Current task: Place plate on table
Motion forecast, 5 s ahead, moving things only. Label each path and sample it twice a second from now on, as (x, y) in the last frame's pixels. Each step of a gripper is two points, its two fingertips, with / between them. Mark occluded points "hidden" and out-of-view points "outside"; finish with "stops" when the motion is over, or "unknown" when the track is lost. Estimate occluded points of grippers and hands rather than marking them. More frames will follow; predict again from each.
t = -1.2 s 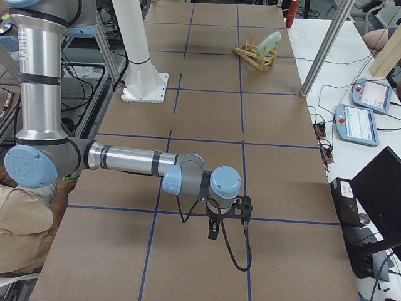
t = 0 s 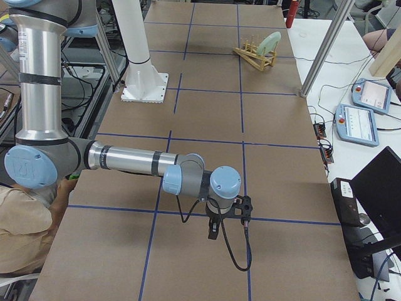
pale green plate: (269, 44) (269, 44) (269, 44) (269, 44) (269, 44) (267, 40) (264, 35) (255, 27) (232, 47) (218, 60) (211, 66)
robot's left gripper: outside/(231, 2) (245, 17)/(250, 18) (263, 27)/(272, 23) (269, 37)/(278, 32) (270, 40)/(278, 36) (275, 38)/(275, 38) (269, 24)/(269, 24) (261, 21)/(261, 21) (241, 49)/(241, 50) (223, 69)/(223, 70) (216, 76)/(217, 77)

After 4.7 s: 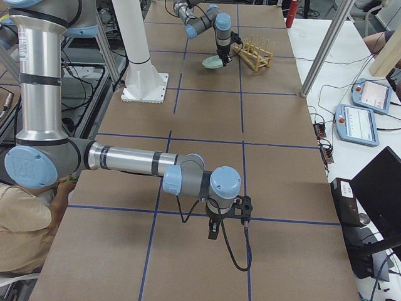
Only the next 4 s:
pale green plate: (214, 62) (209, 68) stops
robot's left gripper: (219, 74)/(219, 74) (215, 73)/(218, 78) (233, 44)/(237, 52) (245, 13)/(245, 19) outside outside outside stops

